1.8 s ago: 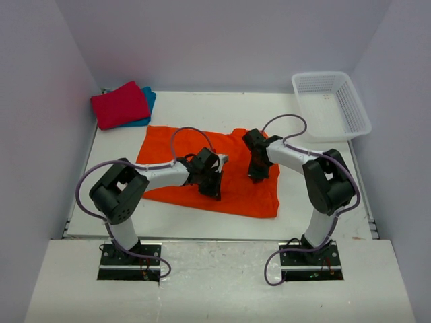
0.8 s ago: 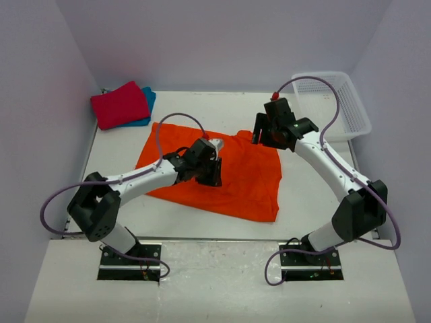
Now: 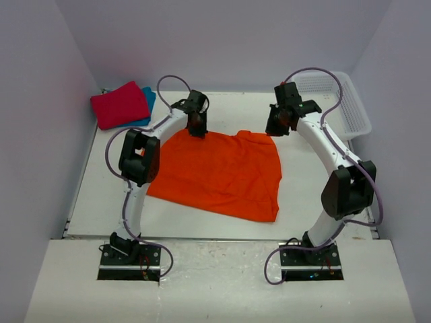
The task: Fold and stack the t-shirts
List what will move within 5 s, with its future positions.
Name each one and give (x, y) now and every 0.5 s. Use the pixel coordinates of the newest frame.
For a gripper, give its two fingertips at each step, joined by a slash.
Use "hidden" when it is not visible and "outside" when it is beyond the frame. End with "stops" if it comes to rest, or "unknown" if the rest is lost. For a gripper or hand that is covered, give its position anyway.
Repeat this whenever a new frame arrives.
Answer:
orange t-shirt: (211, 172) (210, 173) (208, 176) (208, 176) (208, 177) (207, 177) (207, 177) (208, 177) (220, 179) (214, 185) (215, 191)
robot's left gripper: (205, 137)/(205, 137) (198, 150)/(198, 150) (195, 161)/(195, 161) (194, 163)/(194, 163) (202, 141)/(202, 141) (235, 127)/(246, 128) (238, 139)/(246, 140) (244, 141)/(244, 141) (254, 141)/(254, 141) (227, 185)/(227, 185) (236, 203)/(238, 205)
robot's right gripper: (268, 134)/(268, 134) (267, 127)/(274, 129) (262, 134)/(273, 138) (263, 136)/(274, 140) (258, 137)/(268, 142) (262, 125)/(272, 129) (268, 120)/(280, 124) (267, 130)/(279, 133) (265, 139)/(276, 143) (265, 148)/(276, 152) (245, 157)/(256, 159)

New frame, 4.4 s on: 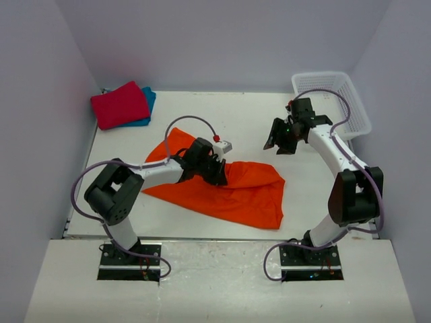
orange t-shirt: (214, 184) (215, 190) (215, 193) (214, 193) (212, 193) (212, 193) (210, 191) (203, 189) (199, 190) stops
robot's left gripper: (227, 183)/(227, 183) (236, 203)/(238, 204) (225, 175)/(239, 182) (197, 148)/(212, 149) (203, 156)/(216, 156) (195, 152)/(207, 151) (191, 150)/(202, 148) (179, 149)/(190, 145) (175, 153)/(186, 149) stops
robot's right gripper: (265, 148)/(276, 152) (247, 156)/(258, 159) (236, 166)/(246, 167) (233, 170)/(242, 170) (238, 175)/(247, 175) (241, 178)/(245, 178) (243, 176)/(243, 176) (247, 166)/(247, 166) (255, 204)/(255, 204) (249, 196)/(257, 196) (249, 182)/(256, 182)

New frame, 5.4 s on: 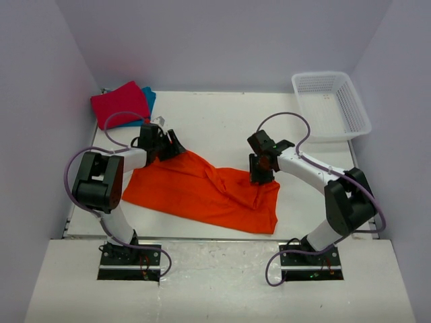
orange t-shirt: (199, 191) (199, 191) (202, 189) (203, 188) (203, 186) (203, 186) (203, 186) (203, 186) (203, 186) (204, 181) (207, 173)
robot's left gripper: (175, 155)/(185, 151) (175, 155)/(185, 151) (174, 156)/(185, 152) (162, 137)/(178, 131) (158, 142)/(168, 139) (152, 136)/(163, 132) (155, 140)/(165, 137) (157, 138)/(163, 137) (159, 134)/(159, 134) (156, 127)/(156, 127) (150, 123)/(150, 123)
robot's right gripper: (252, 184)/(258, 184) (257, 187)/(258, 187) (256, 164)/(256, 164) (260, 152)/(260, 152) (260, 148)/(260, 148) (259, 148)/(259, 148) (260, 148)/(260, 148) (259, 151)/(259, 151) (258, 146)/(258, 146) (261, 140)/(261, 140) (268, 118)/(268, 118)

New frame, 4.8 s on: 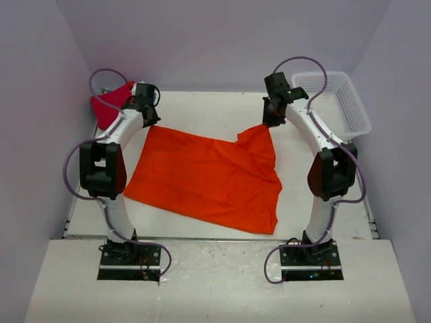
orange t-shirt: (205, 176) (208, 170) (208, 172) (208, 177) (207, 182) (207, 185) (206, 185) stops
robot's left gripper: (151, 123)/(151, 123) (145, 123)/(145, 123) (143, 130)/(143, 130) (140, 140)/(140, 140) (136, 150)/(136, 150) (136, 165)/(136, 165) (134, 168)/(136, 167) (130, 158)/(143, 150) (139, 159)/(150, 153) (150, 159)/(150, 159) (152, 158)/(152, 158)
robot's right gripper: (268, 127)/(268, 127) (267, 117)/(267, 117) (269, 127)/(269, 127) (267, 147)/(267, 147) (268, 167)/(268, 167) (269, 180)/(269, 180) (268, 189)/(268, 189) (265, 195)/(267, 195) (265, 199)/(269, 200) (254, 189)/(259, 190) (239, 171)/(239, 171)

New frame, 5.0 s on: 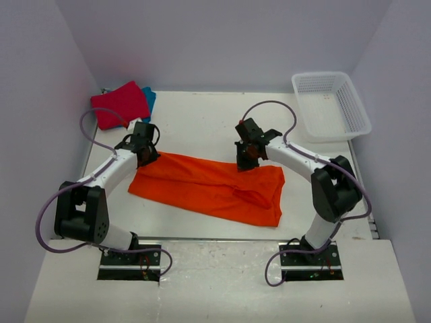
robot's left gripper: (152, 158)/(152, 158) (152, 158)/(152, 158) (152, 162)/(152, 162) (144, 167)/(150, 165) (140, 167)/(147, 165) (144, 169)/(144, 169) (144, 169)/(144, 169) (138, 164)/(138, 164) (137, 167)/(146, 164) (142, 169)/(142, 169) (140, 168)/(140, 168)
robot's right gripper: (239, 171)/(239, 171) (234, 196)/(234, 196) (228, 206)/(228, 206) (226, 194)/(226, 194) (227, 195)/(227, 195) (236, 194)/(236, 194) (238, 193)/(238, 193) (240, 193)/(240, 193) (242, 192)/(242, 192) (244, 191)/(244, 191) (245, 195)/(245, 195)

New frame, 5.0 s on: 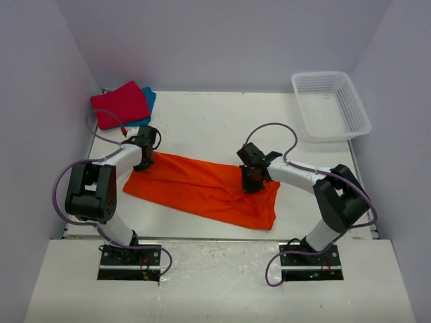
orange t-shirt: (203, 190) (199, 190) (195, 190) (194, 190) (193, 190) (192, 190) (193, 191) (193, 192) (197, 186) (208, 180) (223, 175)
robot's left gripper: (140, 168)/(140, 168) (136, 170)/(136, 170) (131, 169)/(131, 169) (129, 164)/(129, 164) (129, 178)/(129, 178) (113, 176)/(127, 165) (145, 156)/(147, 155) (158, 169)/(158, 169) (162, 176)/(162, 176) (181, 184)/(181, 184) (214, 190)/(214, 190)
robot's right gripper: (246, 193)/(246, 193) (242, 194)/(242, 194) (239, 193)/(239, 193) (237, 193)/(237, 193) (237, 194)/(237, 194) (237, 193)/(237, 193) (237, 193)/(237, 193) (238, 193)/(238, 193) (234, 184)/(234, 184) (232, 162)/(232, 162) (235, 143)/(235, 143)

